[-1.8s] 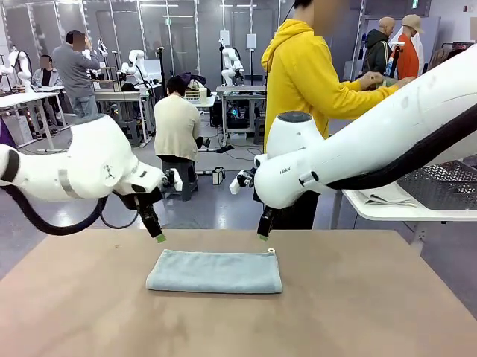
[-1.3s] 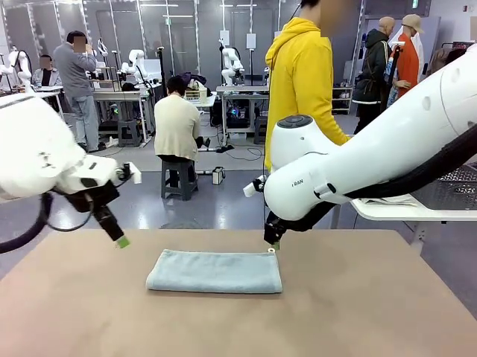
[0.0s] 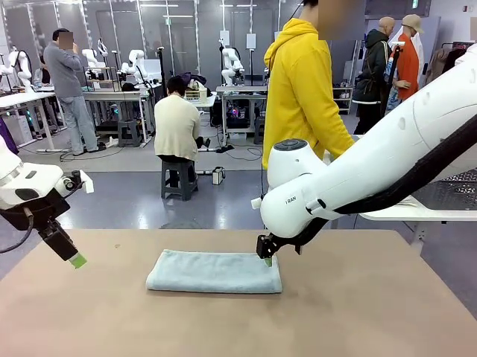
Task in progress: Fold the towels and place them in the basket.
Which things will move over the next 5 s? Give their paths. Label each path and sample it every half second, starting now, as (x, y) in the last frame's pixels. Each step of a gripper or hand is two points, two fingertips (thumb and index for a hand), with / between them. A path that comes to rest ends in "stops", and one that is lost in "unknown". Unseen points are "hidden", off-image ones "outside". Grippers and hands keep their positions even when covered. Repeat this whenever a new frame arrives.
light blue towel: (215, 271) (215, 271) (215, 271) (220, 271) (222, 271) (225, 271) (253, 267) (249, 264) (237, 268) (233, 269) (229, 270)
green towel: hidden hidden (356, 151) hidden hidden hidden (388, 182) (382, 189) stops
hand on the left: outside outside outside outside outside outside (388, 186)/(399, 189) (388, 184)/(396, 194) (303, 198)/(291, 205) outside outside
robot's right gripper: (298, 253)/(270, 263) (299, 263)/(269, 267) (294, 270)/(264, 272) (287, 271)/(267, 272) (277, 270)/(273, 270) (277, 269)/(275, 269) (299, 247)/(297, 247) (281, 233)/(279, 234) (246, 244)/(244, 244) (224, 253)/(222, 253) (215, 260)/(212, 260)

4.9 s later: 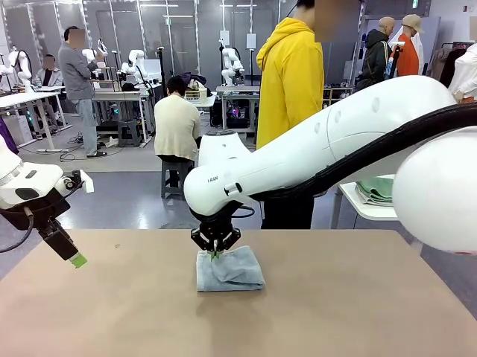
hand on the left: outside (316, 206)/(306, 213) (321, 199)/(311, 207) (329, 159)/(325, 165) (339, 108)/(343, 112) outside (374, 91)/(381, 92) outside (370, 155)/(373, 161) (376, 167)/(379, 174) (369, 170)/(374, 176)
hand on the right: outside outside (333, 90)/(335, 94) (340, 88)/(343, 92) (347, 89)/(352, 94) outside (370, 84)/(378, 88) outside outside outside outside
robot's right gripper: (215, 260)/(213, 260) (219, 258)/(202, 257) (221, 256)/(198, 254) (230, 254)/(199, 251) (228, 255)/(197, 252) (228, 255)/(197, 252) (228, 255)/(197, 252) (245, 236)/(215, 230) (274, 237)/(247, 224) (265, 256)/(243, 237) (263, 269)/(244, 248)

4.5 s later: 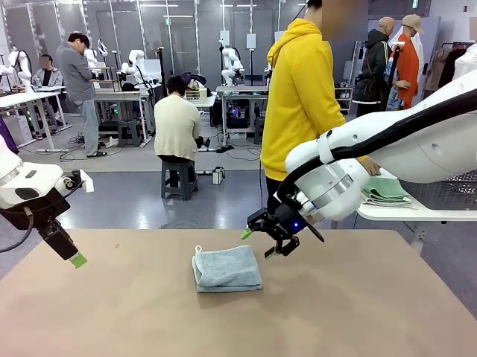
light blue towel: (227, 270) (227, 270) (227, 270) (222, 270) (216, 269) (215, 269) (215, 269) (223, 268) (255, 266) (307, 267) (346, 267)
green towel with white loop: hidden hidden hidden (348, 139) hidden hidden hidden hidden (339, 157) stops
hand on the left: (376, 167)/(379, 174) (369, 170)/(374, 176) (362, 170)/(368, 176) outside outside outside outside outside outside (345, 150)/(343, 158) (346, 150)/(346, 158)
hand on the right: outside outside outside (343, 128)/(348, 134) outside outside outside outside (331, 137)/(333, 143) outside outside
robot's right gripper: (265, 256)/(243, 237) (263, 269)/(244, 248) (259, 271)/(241, 248) (239, 265)/(238, 264) (239, 266)/(237, 264) (238, 266)/(238, 265) (238, 268)/(237, 266) (240, 264)/(240, 263) (279, 259)/(278, 258) (330, 256)/(329, 256) (372, 259)/(371, 259)

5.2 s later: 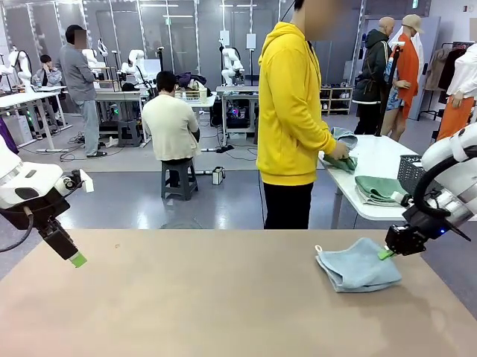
light blue towel: (359, 267) (370, 269) stops
green towel with white loop: (341, 161) (347, 147) (313, 165) (278, 183) (250, 202) (243, 222) (240, 223) (225, 221) (209, 218) (208, 247) (211, 284)
hand on the left: (347, 150)/(348, 158) (350, 126)/(350, 135) (311, 143)/(311, 151) (273, 160)/(273, 168) (235, 176)/(235, 184) (210, 187)/(210, 196) (205, 187)/(204, 197) (182, 166)/(180, 177) (159, 145)/(155, 157) (165, 178)/(160, 191) (178, 225)/(172, 238)
hand on the right: outside (356, 120)/(365, 126) (328, 132)/(332, 139) (299, 145)/(300, 152) (275, 162)/(273, 168) (273, 187)/(271, 194) (272, 187)/(269, 195) (269, 171)/(267, 179) (267, 155)/(264, 164) (271, 182)/(272, 193) (277, 221)/(283, 233)
robot's left gripper: (81, 263)/(70, 244) (81, 263)/(70, 244) (81, 263)/(70, 244) (81, 263)/(70, 244) (81, 263)/(70, 244) (81, 263)/(70, 244) (81, 263)/(70, 244) (81, 263)/(70, 244) (81, 263)/(70, 244) (58, 235)/(46, 218) (44, 227)/(43, 203)
robot's right gripper: (381, 258)/(380, 258) (396, 264)/(393, 262) (406, 264)/(388, 254) (412, 249)/(390, 240) (406, 242)/(383, 234) (410, 243)/(387, 235) (410, 243)/(387, 235) (410, 243)/(387, 235) (409, 243)/(387, 234) (406, 212)/(388, 211) (384, 209)/(378, 220)

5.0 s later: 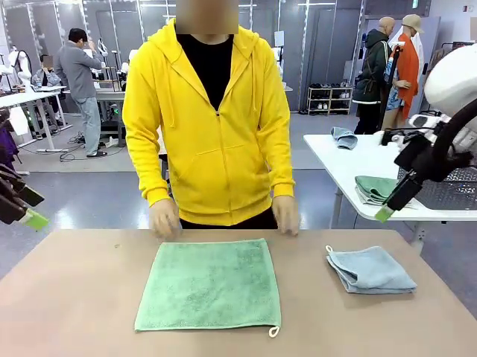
gray-blue towel: (344, 138) (344, 138) (344, 138) (344, 138) (344, 138) hidden hidden hidden hidden (339, 126) (340, 140)
hand on the left: (178, 225)/(172, 238) (185, 230)/(179, 240) (203, 231)/(197, 240) (249, 218)/(242, 226) (288, 199)/(279, 207) outside outside outside outside (346, 120)/(347, 129) (345, 138)/(345, 147)
hand on the right: (277, 221)/(283, 233) (274, 203)/(278, 212) (274, 191)/(276, 199) (275, 189)/(277, 198) outside outside outside outside outside (338, 94)/(343, 97) (337, 112)/(343, 115)
robot's left gripper: (44, 227)/(43, 203) (50, 262)/(63, 229) (52, 267)/(66, 234) (53, 267)/(66, 234) (54, 272)/(71, 237) (50, 278)/(73, 241) (65, 289)/(87, 254) (128, 310)/(139, 275) (147, 340)/(153, 305) (148, 340)/(153, 305) (144, 346)/(150, 311)
robot's right gripper: (384, 209)/(378, 220) (337, 227)/(342, 254) (331, 229)/(337, 259) (330, 228)/(335, 259) (293, 229)/(305, 265) (264, 234)/(285, 271) (261, 245)/(281, 281) (271, 269)/(282, 303) (276, 292)/(283, 327) (275, 293)/(283, 328) (275, 299)/(281, 334)

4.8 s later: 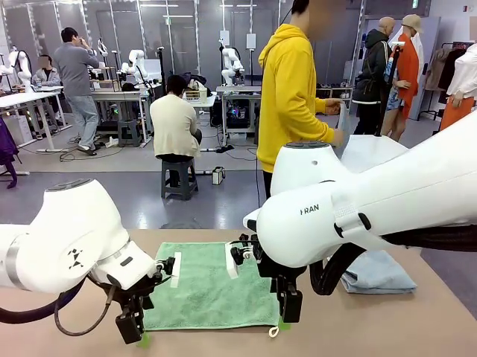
gray-blue towel: (342, 131) (338, 155) (388, 122) (369, 140) (351, 157) (346, 160) (345, 158) (344, 157) hidden hidden hidden
hand on the left: (342, 133)/(342, 142) (350, 146)/(349, 155) (403, 91)/(407, 98) (387, 119)/(388, 127) (371, 146)/(370, 156) (364, 155)/(361, 165) (358, 158)/(355, 168) (353, 161)/(350, 171) outside outside outside
hand on the right: (338, 100)/(344, 101) (336, 129)/(341, 135) (377, 84)/(383, 87) outside outside outside outside outside outside outside outside
robot's left gripper: (146, 343)/(152, 308) (141, 346)/(147, 312) (139, 347)/(146, 313) (140, 347)/(147, 313) (139, 349)/(147, 316) (143, 336)/(143, 335) (144, 335)/(146, 328) (146, 331)/(146, 330) (142, 312)/(143, 311) (136, 303)/(137, 303) (149, 274)/(149, 273)
robot's right gripper: (275, 295)/(282, 330) (273, 303)/(279, 338) (271, 311)/(275, 345) (276, 312)/(279, 345) (275, 315)/(276, 348) (274, 329)/(274, 340) (272, 328)/(272, 329) (272, 326)/(272, 329) (269, 309)/(269, 311) (272, 303)/(271, 306) (265, 277)/(265, 280)

